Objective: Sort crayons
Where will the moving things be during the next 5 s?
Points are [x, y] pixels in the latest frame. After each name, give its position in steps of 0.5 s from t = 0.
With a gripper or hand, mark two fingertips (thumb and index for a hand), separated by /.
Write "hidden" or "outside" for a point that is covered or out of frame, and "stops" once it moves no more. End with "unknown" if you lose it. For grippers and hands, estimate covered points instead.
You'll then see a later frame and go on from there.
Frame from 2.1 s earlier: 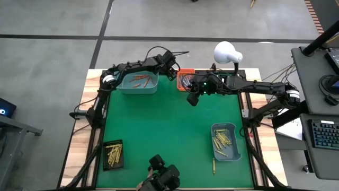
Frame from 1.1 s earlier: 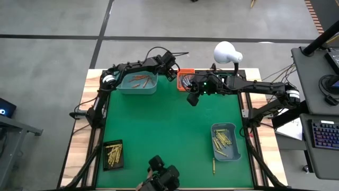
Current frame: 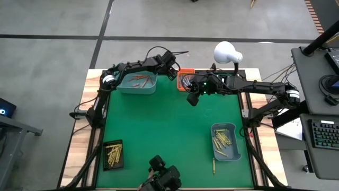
human hand: [149, 182]/[151, 168] [148, 181]/[153, 167] [148, 179]/[157, 166] [148, 177]/[157, 162] [150, 173]/[157, 159] [148, 172]/[154, 158] [148, 173]/[155, 158] [148, 174]/[155, 160] [148, 175]/[154, 161] [148, 176]/[153, 163] [147, 178]/[152, 166]
robot's right gripper: [186, 90]/[187, 87] [192, 92]/[193, 90] [198, 101]/[198, 99] [200, 103]/[201, 101] stops

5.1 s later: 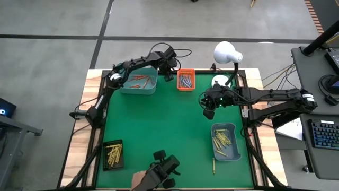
robot's left gripper: [168, 71]/[168, 71] [168, 67]/[168, 67] [183, 78]/[183, 79] [182, 75]/[183, 79] [184, 80]/[185, 83] [175, 100]/[176, 103] [165, 121]/[165, 125] [163, 128]/[163, 132] stops
robot's right gripper: [200, 103]/[201, 101] [200, 103]/[201, 101] [200, 103]/[201, 101] [200, 103]/[201, 102] [197, 117]/[198, 116] [193, 143]/[194, 142] [202, 176]/[203, 174] [220, 180]/[223, 178] [213, 172]/[218, 170] [213, 172]/[218, 170] [214, 171]/[215, 171]

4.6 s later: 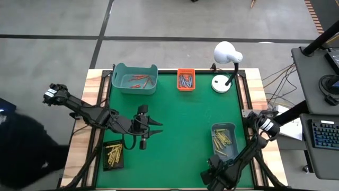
yellow crayon: hidden hidden [206, 170] [199, 154] [205, 143] [214, 134] [217, 136] [216, 140] stops
robot's left gripper: [163, 126]/[163, 130] [163, 125]/[163, 130] [163, 125]/[163, 130] [164, 125]/[164, 130] [163, 125]/[163, 130] [160, 128]/[161, 133] [149, 137]/[149, 141] [145, 136]/[145, 140] [149, 123]/[149, 126] [142, 112]/[142, 113] [132, 114]/[132, 114]
robot's right gripper: [213, 172]/[217, 170] [214, 171]/[215, 171] [214, 173]/[214, 173] [195, 165]/[195, 165] [225, 136]/[225, 135] [223, 137]/[224, 137] [223, 140]/[223, 139] [218, 140]/[220, 138] [191, 128]/[191, 127] [195, 117]/[195, 116] [211, 116]/[211, 115]

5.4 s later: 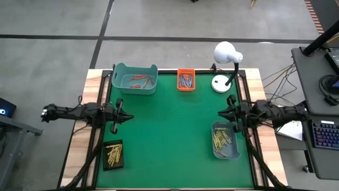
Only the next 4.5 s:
robot's left gripper: [134, 117]/[134, 117] [135, 116]/[135, 116] [136, 109]/[136, 109] stops

